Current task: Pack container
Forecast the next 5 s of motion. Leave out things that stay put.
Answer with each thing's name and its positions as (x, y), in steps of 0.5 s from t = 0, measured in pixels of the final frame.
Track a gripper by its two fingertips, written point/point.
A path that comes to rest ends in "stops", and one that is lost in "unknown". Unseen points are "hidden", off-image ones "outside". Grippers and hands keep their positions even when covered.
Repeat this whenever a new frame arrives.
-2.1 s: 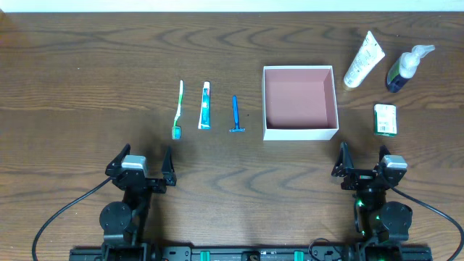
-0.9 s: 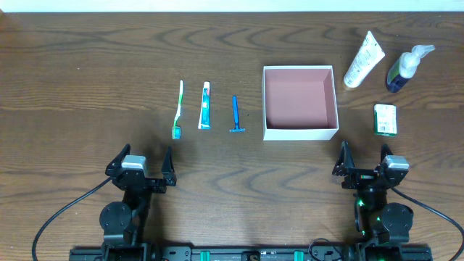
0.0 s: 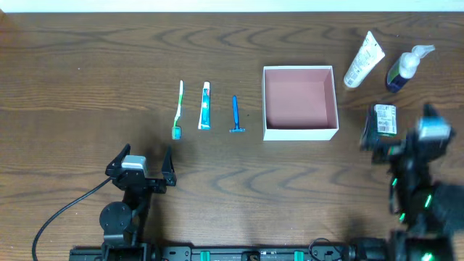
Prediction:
white lotion tube: (364, 61) (364, 61) (364, 61) (364, 61) (363, 61) (366, 56) (353, 38) (305, 56) (290, 66) (283, 73) (279, 74)
robot's right gripper: (370, 103)/(424, 99) (359, 35)/(403, 26) (372, 31)/(410, 26) (359, 45)/(389, 38) (364, 49)/(372, 47) (376, 39)/(376, 39) (364, 22)/(364, 22) (304, 46)/(304, 46) (294, 55)/(294, 55) (284, 61)/(284, 61) (284, 61)/(284, 61)

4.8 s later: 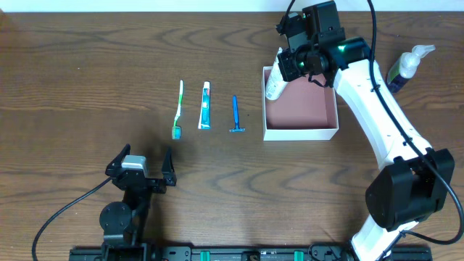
robot's right gripper: (282, 62)/(282, 62) (282, 62)/(287, 60) (277, 41)/(299, 33) (406, 4)/(460, 7) (429, 17)/outside (406, 36)/(431, 59) (407, 39)/(427, 60) (411, 39)/(431, 60) (410, 44)/(429, 65) (414, 47)/(425, 61) (415, 52)/(423, 60)

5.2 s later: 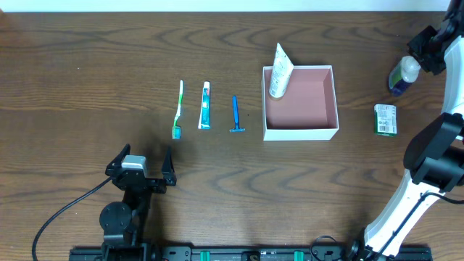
blue soap pump bottle: (406, 73) (378, 64) (350, 57) (322, 66) (312, 79) (304, 80) stops
robot's right gripper: (416, 53)/(423, 60) (416, 30)/(425, 36) (346, 34)/(356, 38) (316, 44)/(326, 46) (308, 60)/(318, 61) (299, 62)/(314, 64) (293, 60)/(313, 64) (312, 28)/(341, 35) (418, 16)/(463, 35) (412, 70)/(455, 80) (391, 98)/(427, 100)

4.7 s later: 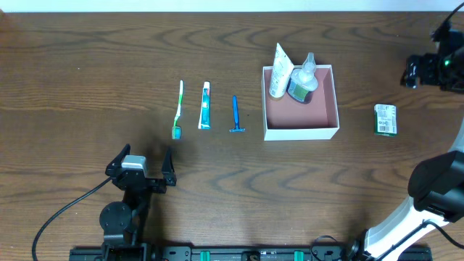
small green and white soap box: (385, 120) (385, 120) (385, 120) (385, 120) (385, 120) (385, 120) (386, 120) (385, 100) (368, 83) (335, 78) (325, 90)
robot's right gripper: (401, 84)/(442, 88) (383, 106)/(418, 107) (374, 117)/(406, 120) (374, 116)/(405, 119) (372, 119)/(402, 122) (372, 120)/(401, 123) (376, 123)/(395, 125) (378, 122)/(394, 124) (350, 78)/(367, 78) (323, 80)/(340, 78) (313, 99)/(330, 98)

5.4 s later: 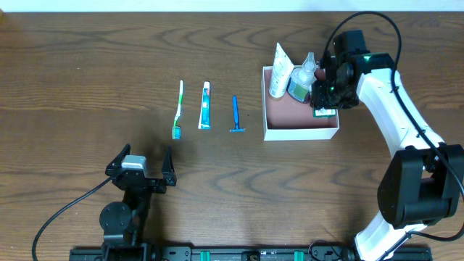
small green and white soap box: (324, 101) (317, 108) (307, 117) stops
robot's left gripper: (129, 145)/(168, 147) (129, 145)/(168, 147) (129, 145)/(168, 147) (129, 145)/(168, 147) (129, 145)/(168, 147) (145, 145)/(181, 153) (146, 131)/(183, 142) (142, 116)/(178, 116) (159, 115)/(192, 116) (181, 98)/(214, 100) (186, 91)/(219, 92)
robot's right gripper: (312, 104)/(328, 104) (310, 104)/(330, 104) (320, 92)/(342, 93) (393, 65)/(434, 75) (393, 88)/(429, 100) stops

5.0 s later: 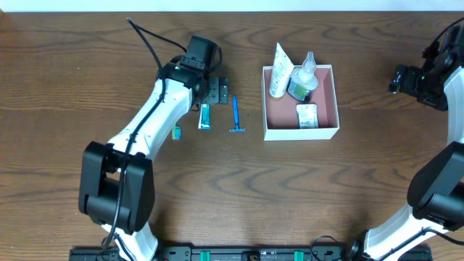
teal toothpaste tube: (205, 106) (205, 106) (205, 106) (205, 106) (205, 106) (206, 106) (210, 99) (218, 73) hidden hidden (289, 107)
robot's left gripper: (186, 91)/(219, 92) (188, 102)/(219, 104) (188, 106)/(219, 107) (190, 106)/(220, 107) (192, 107)/(222, 107) (202, 106)/(212, 106) (204, 108)/(208, 108) (244, 65)/(248, 66) (294, 80)/(298, 83) (293, 91)/(297, 95) (289, 90)/(299, 100)

